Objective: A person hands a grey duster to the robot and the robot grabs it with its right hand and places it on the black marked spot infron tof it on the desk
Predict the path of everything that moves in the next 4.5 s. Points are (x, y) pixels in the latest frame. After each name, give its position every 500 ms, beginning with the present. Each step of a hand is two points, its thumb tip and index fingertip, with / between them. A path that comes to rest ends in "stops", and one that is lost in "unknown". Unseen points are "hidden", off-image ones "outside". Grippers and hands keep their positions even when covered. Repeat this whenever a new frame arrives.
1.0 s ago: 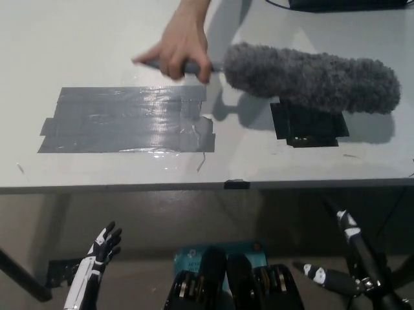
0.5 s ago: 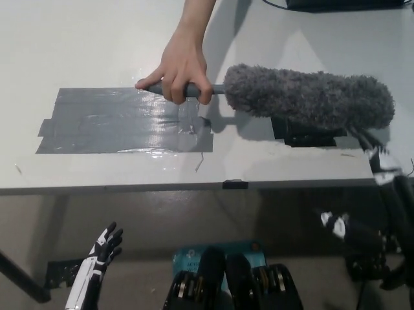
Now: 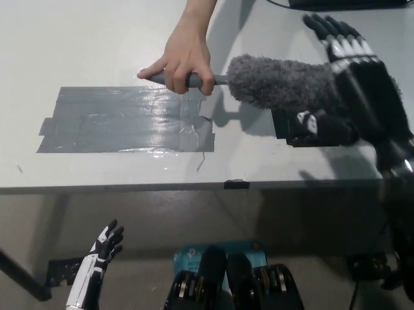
grey fluffy duster: (276, 84) (283, 76) (293, 81) (291, 77) (288, 40) (304, 49) (303, 100) (296, 125) (295, 128) (295, 128)
human hand: (138, 76)/(171, 90) (136, 69)/(171, 84) (153, 72)/(183, 84) (152, 55)/(186, 80) outside outside outside outside outside outside
left robot hand: (121, 247)/(115, 221) (123, 239)/(117, 213) (124, 236)/(118, 210) (124, 236)/(118, 210) (126, 232)/(119, 205) (127, 230)/(120, 203) (128, 232)/(121, 204) (129, 234)/(121, 205) (129, 235)/(122, 206) (130, 242)/(123, 214)
right robot hand: (298, 116)/(305, 18) (292, 121)/(287, 45) (307, 110)/(299, 56) (311, 102)/(299, 52) (321, 72)/(308, 11) (336, 83)/(327, 11) (318, 118)/(311, 53) (305, 110)/(298, 44) (327, 95)/(343, 9) (312, 208)/(345, 119)

